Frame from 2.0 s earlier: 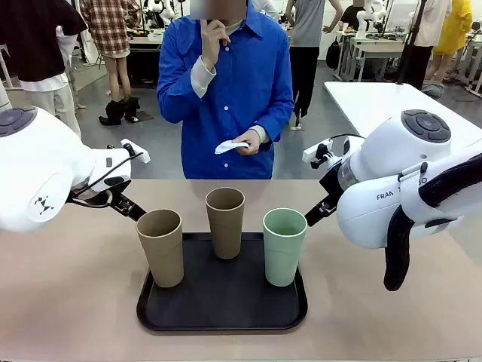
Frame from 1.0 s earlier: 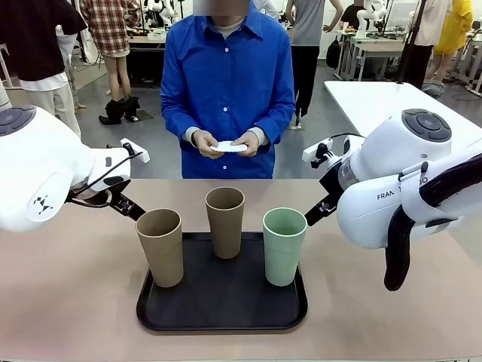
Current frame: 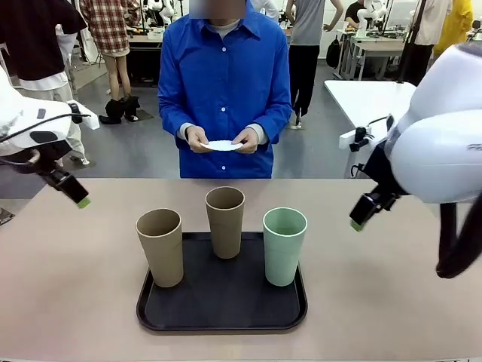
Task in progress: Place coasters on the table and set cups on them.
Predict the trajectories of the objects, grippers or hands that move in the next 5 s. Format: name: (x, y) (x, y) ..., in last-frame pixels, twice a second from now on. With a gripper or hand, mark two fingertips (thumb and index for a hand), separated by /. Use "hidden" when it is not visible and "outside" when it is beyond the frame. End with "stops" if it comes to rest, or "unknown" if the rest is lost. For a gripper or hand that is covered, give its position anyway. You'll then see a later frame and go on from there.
white scalloped coaster: (225, 146) (229, 150) (230, 154) (231, 153) (231, 153) (232, 152) (265, 159) (298, 169) (329, 188) (361, 207) (368, 210)
hand on the left: (207, 143)/(210, 149) (213, 148)/(215, 153) (214, 150)/(212, 155) (215, 150)/(214, 155) (215, 151)/(216, 155) (216, 151)/(218, 155) (215, 150)/(218, 155) (213, 150)/(218, 155) (212, 150)/(216, 155) (210, 150)/(214, 155) (206, 151)/(211, 155)
hand on the right: (233, 143)/(236, 150) (235, 148)/(240, 154) (237, 150)/(245, 155) (238, 151)/(243, 156) (239, 151)/(242, 156) (240, 152)/(240, 156) (273, 158)/(274, 163) (301, 164)/(302, 170) (306, 168)/(308, 173) (311, 172)/(313, 177) (240, 156)/(241, 161)
robot's left gripper: (83, 207)/(57, 186) (67, 220)/(41, 199) (68, 188)/(47, 193) (44, 178)/(35, 205) outside outside stops
robot's right gripper: (385, 211)/(357, 229) (404, 228)/(375, 251) (387, 214)/(374, 215) (409, 216)/(429, 186) (447, 235)/(466, 199) (478, 238)/outside stops

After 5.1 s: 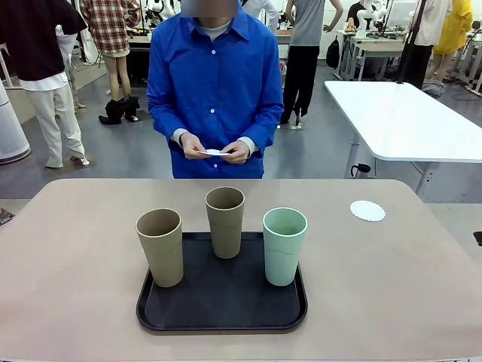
white scalloped coaster: (215, 152) (209, 153) (209, 153) (218, 153) (223, 154) (224, 152) (224, 151) (224, 151) (224, 150) (224, 149) (227, 147)
hand on the left: (205, 151)/(210, 155) (200, 152)/(206, 156) (198, 151)/(202, 157) (206, 150)/(206, 156) (211, 151)/(210, 157) (212, 150)/(214, 157) (212, 149)/(216, 156) (213, 149)/(217, 156) stops
hand on the right: (221, 152)/(223, 157) (217, 154)/(216, 158) (218, 153)/(218, 158) (227, 152)/(232, 158) (231, 152)/(236, 158) (231, 150)/(238, 156) (230, 148)/(237, 154) stops
robot's right gripper: (478, 238)/outside (478, 238)/outside (478, 238)/outside (467, 218)/outside (402, 199)/(417, 207) (378, 172)/(389, 194) (379, 167)/(387, 187) (366, 178)/(368, 198) (344, 211)/(359, 237) (344, 209)/(358, 234) (332, 211)/(344, 236)

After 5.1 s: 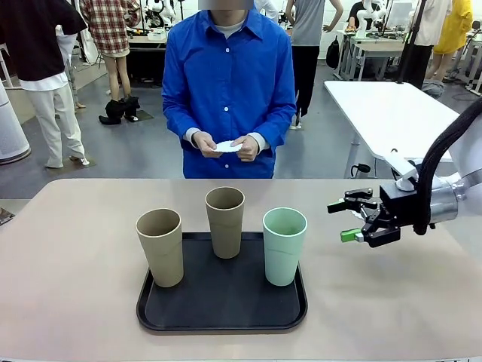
mint green cup: (283, 246) (283, 246) (283, 246) (283, 246) (283, 246) (283, 246) (283, 246) (283, 245) (282, 244) (281, 231) (280, 178)
hand on the right: (231, 145)/(236, 152) (237, 136)/(236, 150) (241, 131)/(236, 149) (238, 133)/(235, 149) (234, 137)/(234, 149) (231, 141)/(234, 149) stops
robot's right gripper: (329, 211)/(341, 236) (317, 223)/(329, 247) (305, 227)/(318, 251) (294, 232)/(309, 256) (291, 233)/(305, 256) (284, 235)/(299, 258) (280, 237)/(296, 260) (273, 239)/(289, 263) (272, 247)/(277, 255) (272, 234)/(286, 254) (271, 178)/(284, 196)

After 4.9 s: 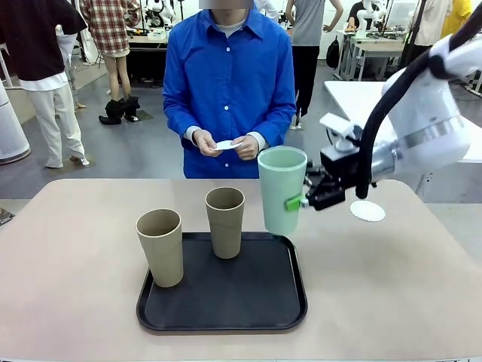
mint green cup: (282, 189) (286, 153) (307, 140) (392, 105) (431, 100) (420, 114) (402, 140) (390, 157) (388, 161) (390, 164) (386, 168)
robot's right gripper: (272, 190)/(285, 209) (268, 152)/(279, 171) (297, 139)/(305, 157) (402, 95)/(402, 107) (427, 100)/(426, 108) (408, 119)/(411, 131) (390, 151)/(395, 168) (379, 157)/(385, 170) (384, 161)/(388, 171) (384, 163)/(388, 172) (381, 166)/(386, 175)

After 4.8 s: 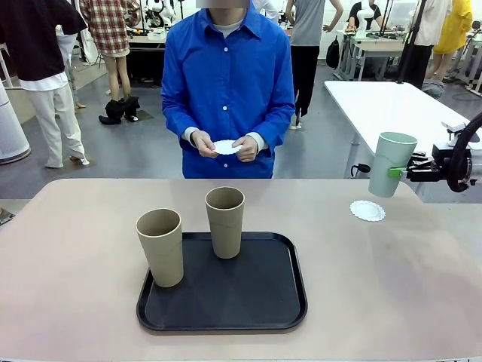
mint green cup: (390, 164) (381, 174) (378, 183) (377, 186) stops
robot's right gripper: (384, 163)/(388, 172) (374, 173)/(380, 183) (370, 180)/(378, 193) (369, 183)/(378, 196) (370, 183)/(379, 197) (368, 184)/(378, 198) (370, 183)/(380, 198) (371, 183)/(381, 198) (374, 183)/(384, 198) (381, 184)/(391, 198) (396, 184)/(403, 197)

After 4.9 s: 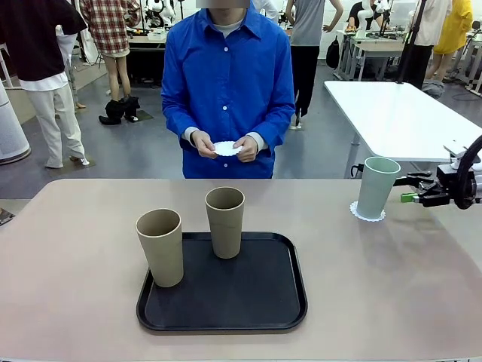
robot's right gripper: (392, 184)/(400, 198) (420, 180)/(414, 188) (436, 166)/(424, 172) (425, 157)/(404, 168) (423, 162)/(400, 173) (423, 161)/(401, 173) (423, 161)/(400, 172) (433, 184)/(407, 189) (440, 201)/(412, 204) (458, 199)/(451, 181) outside

